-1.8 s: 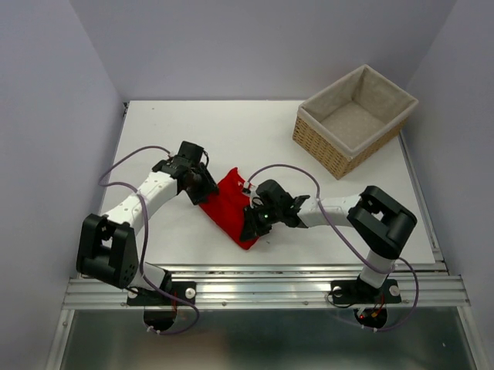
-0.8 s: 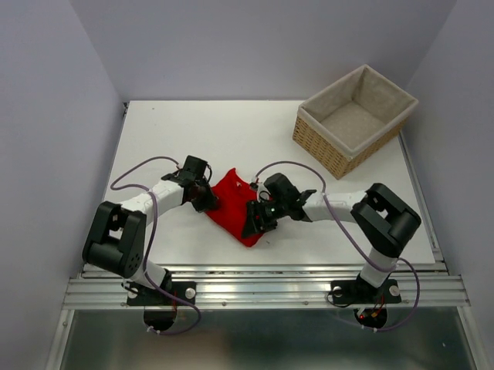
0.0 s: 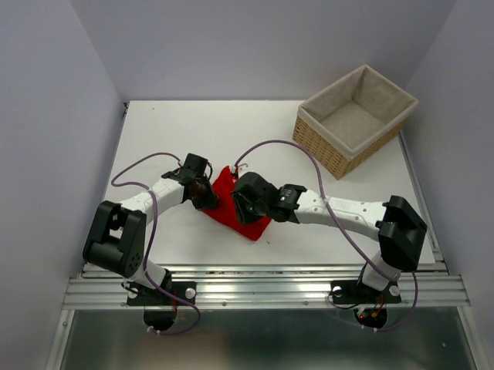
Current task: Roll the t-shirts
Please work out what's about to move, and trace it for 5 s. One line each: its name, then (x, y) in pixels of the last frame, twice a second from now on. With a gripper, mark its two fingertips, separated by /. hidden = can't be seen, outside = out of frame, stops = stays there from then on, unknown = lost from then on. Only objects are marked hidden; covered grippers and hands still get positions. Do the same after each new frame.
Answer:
robot's left gripper: (216, 206)/(216, 206) (216, 203)/(216, 203) (215, 196)/(215, 196) (216, 192)/(216, 192) (216, 193)/(216, 193) (205, 168)/(207, 168) (186, 187)/(195, 182) (187, 193)/(197, 189) (185, 200)/(205, 190) (191, 210)/(212, 198) (199, 211)/(217, 197)
robot's right gripper: (238, 216)/(242, 214) (250, 217)/(250, 217) (255, 215)/(255, 215) (254, 211)/(254, 211) (259, 220)/(259, 220) (256, 208)/(260, 207) (244, 234)/(257, 220) (249, 234)/(259, 220) (248, 227)/(250, 225) (241, 230)/(243, 227) (234, 235)/(237, 233)

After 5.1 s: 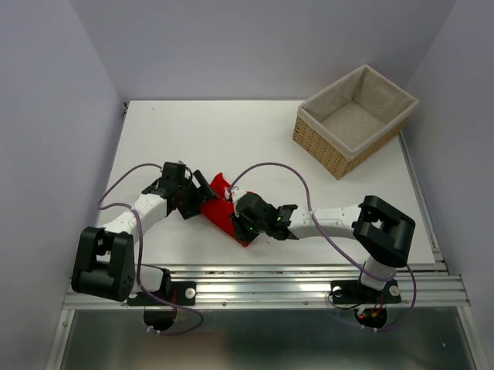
robot's left gripper: (202, 210)/(218, 197) (202, 214)/(219, 200) (204, 213)/(219, 199) (212, 204)/(213, 203) (208, 207)/(210, 206) (208, 208)/(209, 207) (204, 208)/(210, 204) (195, 193)/(210, 183) (197, 187)/(205, 183) (207, 192)/(207, 192) (212, 194)/(212, 194)
robot's right gripper: (234, 237)/(237, 235) (236, 235)/(239, 233) (237, 235)/(239, 233) (235, 236)/(249, 226) (233, 236)/(249, 217) (233, 246)/(244, 228) (236, 237)/(237, 235) (232, 235)/(234, 233) (230, 230)/(232, 229) (231, 233)/(233, 233) (233, 233)/(235, 233)

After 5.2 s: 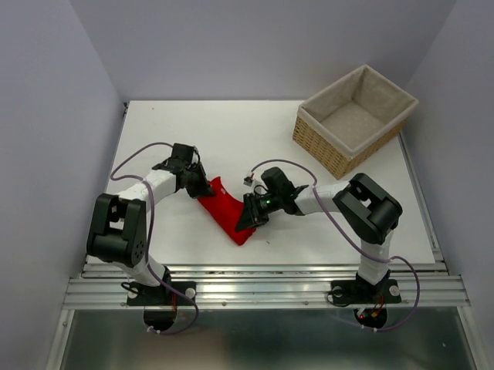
robot's left gripper: (214, 193)/(214, 193) (217, 190)/(217, 190) (220, 188)/(220, 188) (220, 185)/(220, 185) (219, 182)/(219, 182) (210, 173)/(210, 173) (215, 187)/(215, 187) (212, 190)/(212, 190) (206, 204)/(206, 204) (209, 195)/(209, 195) (211, 199)/(211, 199)
robot's right gripper: (236, 232)/(238, 232) (243, 227)/(255, 226) (237, 214)/(237, 214) (245, 227)/(245, 227) (244, 226)/(244, 226) (243, 225)/(243, 225) (243, 226)/(243, 226) (251, 221)/(251, 221) (265, 209)/(281, 207) (258, 207)/(258, 207) (265, 203)/(265, 203)

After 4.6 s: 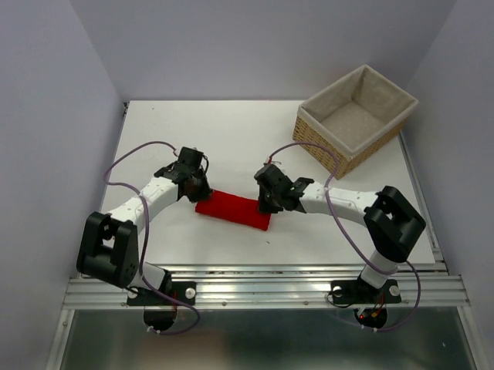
lined wicker basket: (354, 121) (354, 121) (354, 121) (348, 124) (341, 128) (336, 131) (335, 131) (330, 127) (322, 121) (320, 121) (323, 125)
robot's left gripper: (210, 197)/(210, 197) (210, 195)/(210, 195) (205, 170)/(205, 170) (203, 173)/(203, 173) (203, 177)/(203, 177) (203, 181)/(203, 181) (203, 181)/(203, 181) (203, 181)/(203, 181) (203, 180)/(203, 180) (199, 181)/(199, 181) (198, 193)/(198, 193)
robot's right gripper: (259, 209)/(259, 209) (268, 200)/(268, 200) (305, 130)/(330, 135) (324, 125)/(349, 126) (309, 130)/(325, 130) (290, 133)/(305, 134) (334, 160)/(354, 165) (308, 153)/(324, 156) (300, 115)/(320, 117) (307, 125)/(326, 128) (305, 122)/(324, 127)

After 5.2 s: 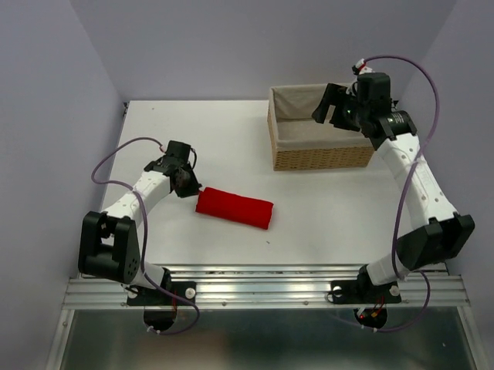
red t-shirt: (234, 208) (234, 208) (234, 208) (234, 208) (234, 208) (236, 209) (245, 210) (256, 212) (264, 214) stops
robot's left gripper: (196, 192)/(196, 192) (194, 196)/(194, 196) (198, 202)/(199, 202) (199, 201)/(201, 200) (198, 199)/(200, 198) (197, 200)/(199, 199) (196, 185)/(202, 182) (207, 212)/(224, 202) (222, 216)/(237, 205) (226, 218)/(239, 208) (237, 211)/(237, 211)
robot's right gripper: (312, 115)/(334, 119) (311, 183)/(331, 189) (309, 217)/(327, 226) (289, 231)/(306, 239) (260, 217)/(274, 226) (264, 218)/(264, 218) (288, 223)/(288, 223) (296, 221)/(296, 221) (296, 220)/(296, 220) (296, 220)/(296, 220) (290, 219)/(304, 224)

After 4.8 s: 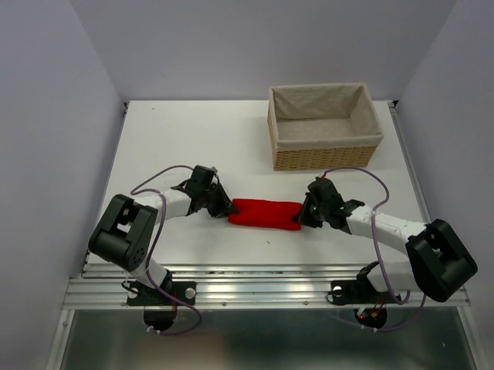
red t-shirt: (265, 214) (265, 214) (264, 214) (263, 212) (276, 182) (292, 145) (308, 108) (320, 117) (321, 128) (317, 133) (314, 137)
robot's left gripper: (237, 212)/(237, 212) (235, 212)/(235, 212) (235, 211)/(235, 211) (235, 211)/(235, 211) (239, 199)/(239, 199) (245, 157)/(245, 157) (273, 105)/(273, 105) (294, 117)/(294, 117) (298, 130)/(298, 130) (297, 131)/(297, 131) (285, 137)/(285, 137)
robot's right gripper: (296, 220)/(296, 220) (293, 216)/(313, 226) (288, 213)/(301, 223) (290, 217)/(290, 217) (299, 206)/(300, 207) (312, 165)/(313, 166) (340, 110)/(342, 111) (349, 118)/(352, 119) (349, 130)/(351, 131) (344, 135)/(346, 136) (331, 148)/(333, 149)

